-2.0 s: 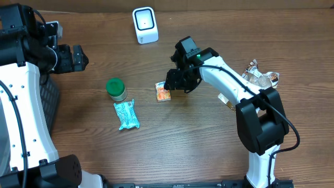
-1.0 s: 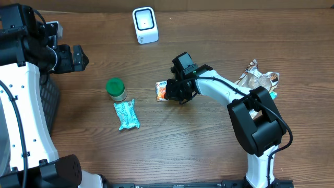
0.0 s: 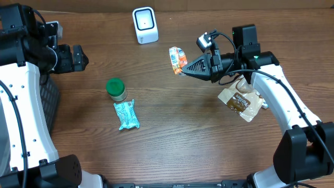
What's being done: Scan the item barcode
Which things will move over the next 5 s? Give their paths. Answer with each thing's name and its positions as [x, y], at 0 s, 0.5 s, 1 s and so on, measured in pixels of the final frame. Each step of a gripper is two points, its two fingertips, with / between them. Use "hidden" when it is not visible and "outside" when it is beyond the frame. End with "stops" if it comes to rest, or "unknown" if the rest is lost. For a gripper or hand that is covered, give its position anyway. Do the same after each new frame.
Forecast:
small orange tissue pack: [178, 61] [173, 69] [181, 69] [170, 10] hidden [149, 9] hidden [151, 13] hidden [180, 13] [232, 68]
robot's right gripper: [183, 72]/[183, 72] [180, 75]/[180, 75] [187, 75]/[187, 75] [178, 20]/[178, 20] [160, 11]/[160, 10] [156, 16]/[156, 16] [156, 20]/[156, 20] [159, 18]/[159, 18] [157, 22]/[158, 22] [199, 34]/[199, 34] [237, 74]/[237, 74]

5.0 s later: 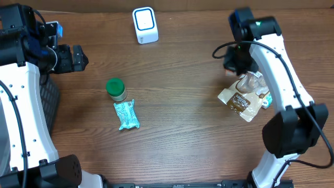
small orange tissue pack: [232, 68] [256, 80] [261, 92] [263, 93] [263, 93] [263, 93] [263, 93] [263, 93] hidden hidden hidden
teal wipes packet: [126, 115] [126, 115] [126, 115] [126, 115] [126, 115] [132, 115] [138, 115] [150, 114] [182, 106] stops
robot's right gripper: [237, 74]/[237, 74] [259, 86]/[260, 86] [256, 86]/[268, 92] [205, 68]/[217, 72] [149, 100]/[160, 99] [132, 123]/[145, 122] [135, 124]/[138, 124] [166, 118]/[166, 118] [194, 101]/[201, 98] [188, 76]/[189, 76] [178, 92]/[180, 92]

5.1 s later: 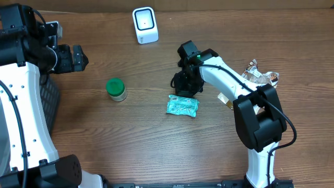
teal wipes packet: [183, 106] [183, 109] [183, 110] [183, 110] [183, 110] [182, 107] [181, 102] [180, 98] [186, 84] [189, 81] [190, 83]
robot's right gripper: [178, 94]/[180, 94] [177, 96]/[184, 96] [198, 84]/[213, 85] [191, 103]/[204, 105] [189, 104]/[201, 107] [186, 104]/[196, 107] [185, 108]/[186, 109] [186, 100]/[186, 100] [196, 80]/[196, 80] [199, 80]/[199, 80] [200, 83]/[200, 83]

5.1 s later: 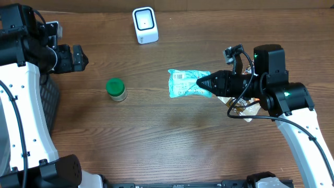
teal wipes packet: [190, 84] [190, 84] [190, 84] [183, 59] [175, 30] hidden [155, 9] [152, 11] [147, 10] [145, 14] [175, 26]
robot's right gripper: [200, 83]/[200, 83] [200, 83]/[200, 83] [200, 83]/[200, 83] [203, 71]/[203, 71] [182, 15]/[182, 15] [160, 1]/[160, 1] [156, 7]/[156, 7] [152, 6]/[152, 6] [147, 8]/[147, 8] [147, 10]/[147, 10] outside

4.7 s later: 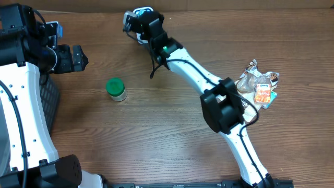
teal wipes packet: [145, 16] [196, 32] [241, 52] [257, 77] [254, 86] [230, 76] [225, 74] stops
robot's right gripper: [149, 14]/[149, 14] outside [257, 53]/[257, 53] [264, 81]/[264, 82] [265, 85]/[271, 89] [266, 87]/[273, 91] [257, 59]/[266, 64] [193, 44]/[204, 47] [143, 67]/[156, 66] [185, 66]/[201, 68] [198, 65]/[215, 68]

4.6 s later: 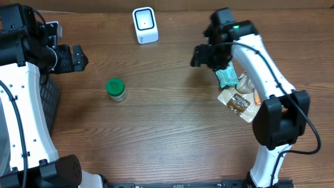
green-lidded jar: [116, 89] [116, 89] [116, 89] [118, 90] [129, 93] [139, 95] [147, 98] [151, 100] stops
robot's left gripper: [53, 66]/[83, 62] [59, 65]/[87, 59] [86, 76]/[87, 76] [96, 87]/[96, 87] [113, 88]/[113, 88] [129, 90]/[129, 90] [138, 91]/[138, 91] [142, 94]/[142, 94] [90, 62]/[104, 57] [83, 64]/[106, 56] [83, 64]/[106, 56]
robot's right gripper: [195, 65]/[210, 67] [198, 65]/[215, 68] [198, 65]/[215, 68] [198, 66]/[216, 69] [198, 66]/[216, 69] [199, 68]/[216, 70] [199, 68]/[216, 70] [199, 68]/[216, 70] [168, 80]/[186, 74] [150, 99]/[165, 80] [148, 103]/[158, 81]

